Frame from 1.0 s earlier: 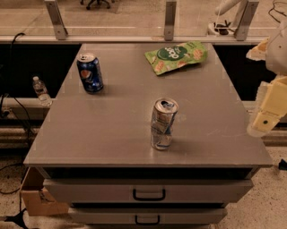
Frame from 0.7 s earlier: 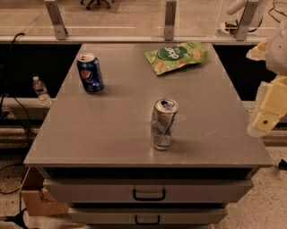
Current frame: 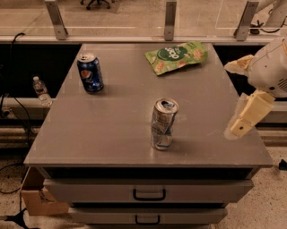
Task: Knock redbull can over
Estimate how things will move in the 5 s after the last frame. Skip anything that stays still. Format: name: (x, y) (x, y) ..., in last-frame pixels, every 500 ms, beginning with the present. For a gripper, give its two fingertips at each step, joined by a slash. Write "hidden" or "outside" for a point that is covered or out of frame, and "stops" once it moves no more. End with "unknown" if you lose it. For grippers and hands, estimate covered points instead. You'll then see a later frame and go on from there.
dented silver and blue Red Bull can: (163, 124) (163, 124) (163, 124) (163, 124) (163, 124) (163, 124) (163, 124) (163, 124) (162, 123) (162, 116) (165, 94)
robot gripper: (225, 67)/(229, 136) (211, 74)/(219, 140) (196, 80)/(209, 144) (189, 82)/(199, 145) (182, 84)/(189, 147) (176, 86)/(181, 148) (170, 87)/(176, 150) (164, 99)/(164, 138) (161, 108)/(158, 129) (161, 102)/(158, 121) (163, 81)/(161, 100)

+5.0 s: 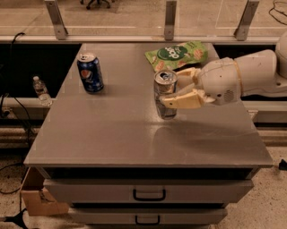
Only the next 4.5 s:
dented silver and blue Red Bull can: (165, 94) (154, 96) (143, 98) (139, 113) (144, 118) (146, 120) (141, 115) (135, 108) (133, 106) (138, 111)
robot gripper: (163, 81)/(161, 100) (148, 84)/(151, 105) (133, 88)/(140, 110) (126, 104)/(138, 125) (131, 110)/(145, 128) (131, 112)/(147, 131) (125, 102)/(159, 139) (119, 90)/(169, 144) (121, 85)/(171, 141) (137, 74)/(183, 135)

